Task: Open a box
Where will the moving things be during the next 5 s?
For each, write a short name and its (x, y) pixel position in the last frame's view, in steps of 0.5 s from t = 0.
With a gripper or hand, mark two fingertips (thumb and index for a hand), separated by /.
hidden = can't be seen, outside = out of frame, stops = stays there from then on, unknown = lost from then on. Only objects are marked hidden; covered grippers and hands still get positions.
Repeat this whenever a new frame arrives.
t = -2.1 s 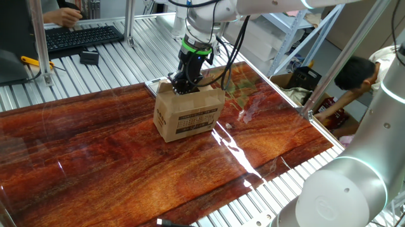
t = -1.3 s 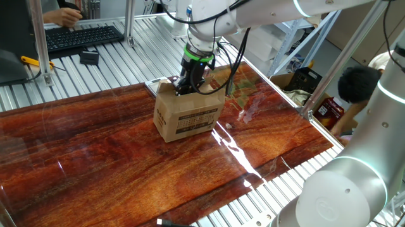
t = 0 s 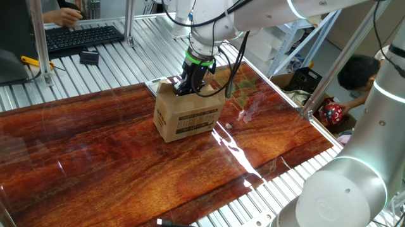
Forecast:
red patterned ball: (331, 113) (332, 115) (334, 117) (340, 113) (343, 103) (345, 101) (348, 100) (349, 101) (349, 102) (349, 102) (345, 132)
human hand on the right: (336, 105)/(337, 115) (337, 106)/(338, 117) (339, 108)/(340, 119) (344, 105)/(346, 116) (350, 96)/(348, 107) (352, 95)/(351, 106) (355, 94)/(353, 105) (357, 95)/(354, 107) (357, 96)/(354, 107) (356, 96)/(354, 107) (342, 122)/(336, 128)
gripper: (182, 105)/(182, 105) (181, 106)/(181, 106) (181, 106)/(181, 106) (180, 105)/(180, 105) (180, 104)/(180, 104) (179, 103)/(179, 103) (175, 103)/(175, 103) (173, 102)/(173, 102) (171, 103)/(171, 103) stops

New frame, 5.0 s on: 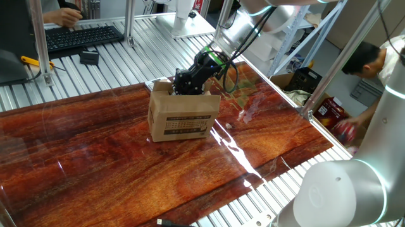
red patterned ball: (345, 132) (338, 137) hidden hidden hidden hidden hidden hidden hidden hidden hidden

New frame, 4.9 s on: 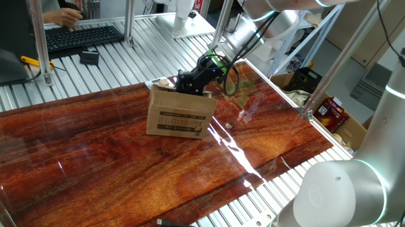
gripper: (170, 102)/(170, 102) (168, 100)/(168, 100) (167, 98)/(167, 98) (168, 97)/(168, 97) (169, 94)/(169, 94) (173, 94)/(173, 94) (174, 93)/(174, 93) (174, 91)/(174, 91) (175, 91)/(175, 91) (175, 90)/(175, 90) (178, 88)/(178, 88)

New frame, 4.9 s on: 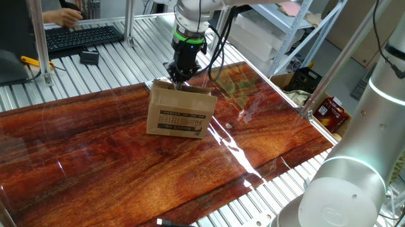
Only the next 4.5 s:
human hand on the left: (82, 16)/(78, 20) (82, 16)/(78, 20) (82, 16)/(78, 20) (82, 16)/(78, 20) (82, 16)/(78, 20) (82, 16)/(78, 20) (82, 16)/(78, 20) (81, 14)/(79, 18) (87, 15)/(92, 20) (93, 19)/(102, 23)
human hand on the right: outside outside outside outside outside (321, 124)/(320, 128) (321, 124)/(320, 129) (320, 126)/(321, 131) (315, 118)/(315, 124) (312, 118)/(311, 124)
gripper: (177, 89)/(177, 89) (181, 86)/(181, 86) (182, 82)/(182, 82) (185, 79)/(185, 79) (193, 79)/(193, 79) (200, 80)/(200, 80) (208, 81)/(208, 81) (210, 84)/(210, 84) (209, 84)/(209, 84) (207, 89)/(207, 89)

